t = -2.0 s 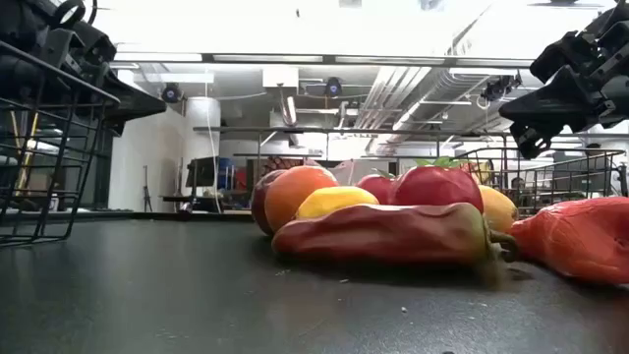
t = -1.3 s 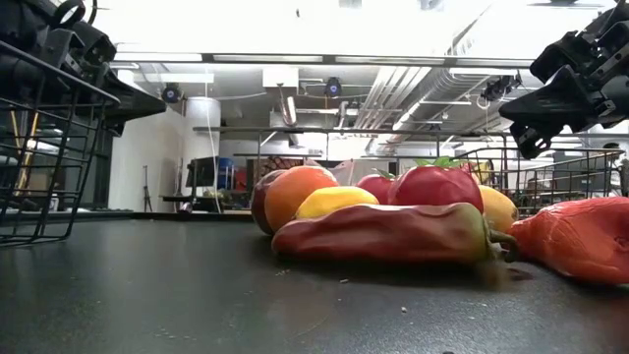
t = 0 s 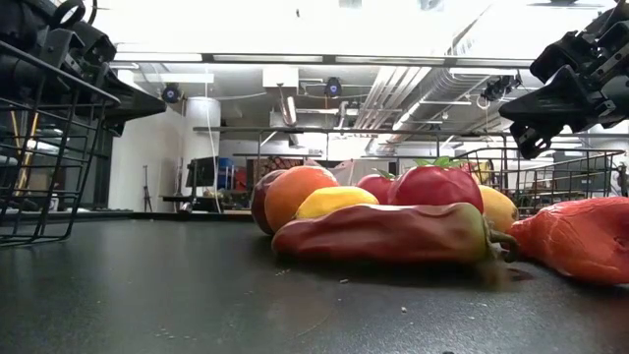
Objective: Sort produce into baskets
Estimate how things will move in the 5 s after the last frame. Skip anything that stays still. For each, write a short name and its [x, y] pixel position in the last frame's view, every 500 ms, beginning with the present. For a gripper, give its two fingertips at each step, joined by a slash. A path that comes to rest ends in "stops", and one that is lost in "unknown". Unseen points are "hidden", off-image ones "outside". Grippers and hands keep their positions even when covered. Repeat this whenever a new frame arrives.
orange carrot: [584, 239] [584, 239] [584, 239] [584, 239] [584, 239] [584, 239] [584, 239] [590, 241] [501, 48] [519, 47] [515, 180]
right gripper: [499, 109]/[501, 114] [499, 109]/[501, 114] [498, 88]/[501, 93] outside [570, 67]/[578, 61] [550, 187]/[627, 177] [514, 206]/[612, 208] [520, 258]/[617, 254] [486, 47]/[533, 61] [504, 51]/[521, 47] [486, 65]/[512, 67]

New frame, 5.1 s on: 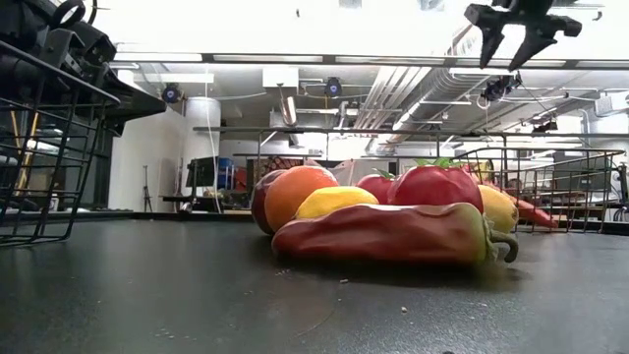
orange carrot: [514, 206] [518, 212] [523, 218] stops
yellow mango: [484, 211] [484, 211] [484, 211] [483, 211] [480, 211] [456, 177] [271, 55] [128, 1] hidden hidden hidden
right gripper: [483, 68]/[510, 71] [472, 101]/[497, 107] [461, 134]/[483, 143] [471, 180]/[494, 189] [471, 209]/[486, 207] [447, 175]/[465, 174] [261, 51]/[289, 53] [88, 0]/[115, 3] [29, 2]/[59, 8] [75, 33]/[108, 42] [224, 102]/[261, 113]

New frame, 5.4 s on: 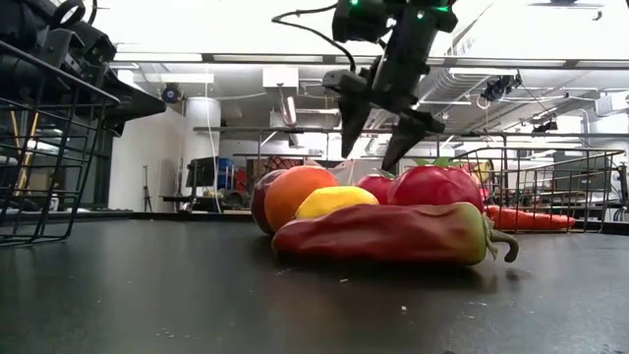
green cucumber: hidden hidden hidden hidden [346, 171] [442, 139] [511, 145] [539, 210] [536, 212] stops
large red tomato: [435, 204] [435, 204] [435, 204] [439, 204] [449, 204] [440, 204] [434, 204] stops
right gripper: [344, 157]/[383, 170] [323, 179]/[367, 188] [322, 202]/[365, 209] [322, 200]/[359, 203] [323, 166]/[352, 165] [419, 135]/[444, 132] [463, 110]/[487, 111] [430, 95]/[458, 108] [417, 126]/[446, 136] [403, 157]/[433, 163] [408, 191]/[441, 192]

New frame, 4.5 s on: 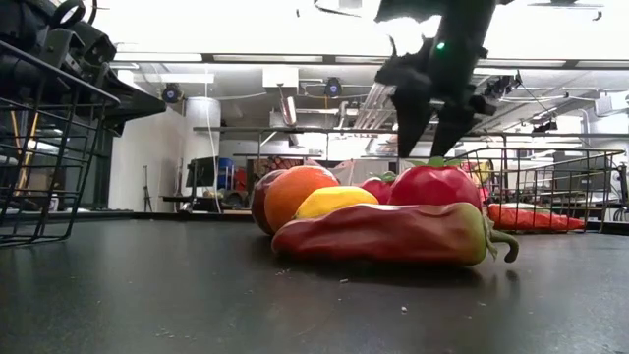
dark red fruit: hidden hidden hidden [366, 114] hidden [86, 37] hidden hidden hidden hidden hidden
right gripper: [403, 157]/[433, 163] [408, 191]/[441, 192] [411, 198]/[438, 198] [354, 88]/[383, 92] outside [103, 10]/[138, 22] outside [228, 68]/[243, 91] [307, 97]/[331, 113] [361, 161]/[407, 170] [369, 203]/[409, 208]

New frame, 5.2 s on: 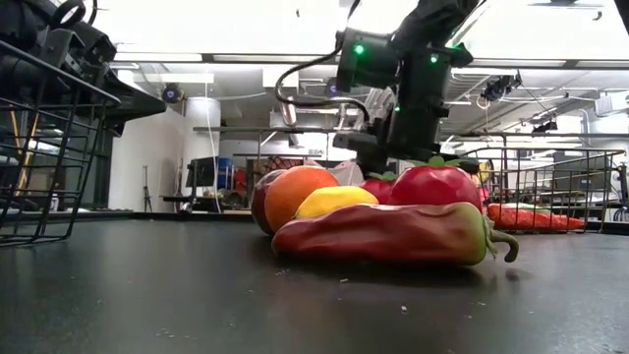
yellow corn cob: hidden [396, 160] [494, 111] [515, 187] [519, 208] stops
small whitish vegetable: hidden hidden hidden hidden hidden hidden hidden hidden [452, 88] [494, 113] hidden
right gripper: [374, 211]/[403, 214] [379, 159]/[409, 153] [482, 114]/[504, 106] [475, 132]/[503, 125] [395, 130]/[430, 137] [387, 166]/[428, 173] [400, 212]/[448, 214] [392, 195]/[420, 197] [434, 111]/[449, 107] [486, 117]/[507, 115] [447, 91]/[468, 106]

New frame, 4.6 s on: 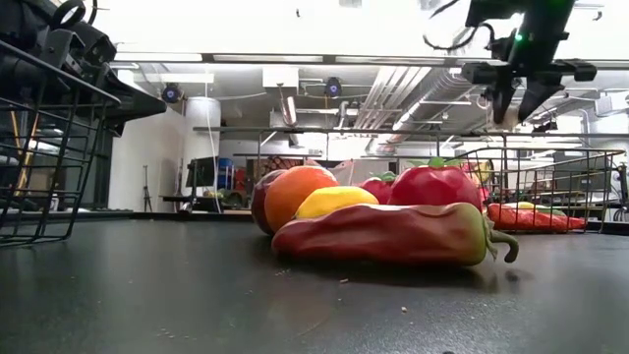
small red tomato: [383, 201] [383, 201] [383, 201] [383, 201] [383, 201] [383, 201] hidden hidden hidden [493, 97] hidden
large red tomato: [434, 204] [434, 204] [434, 204] [434, 204] [434, 204] [434, 204] [434, 204] [447, 204] [462, 204] [470, 205] [468, 205]
right gripper: [496, 124]/[519, 122] [434, 83]/[455, 102] [389, 55]/[406, 92] [376, 64]/[384, 101] [350, 73]/[361, 102] [360, 90]/[376, 123] [373, 185]/[386, 191] [410, 176]/[428, 168] [453, 135]/[479, 119] [472, 108]/[505, 94] [456, 102]/[493, 101]

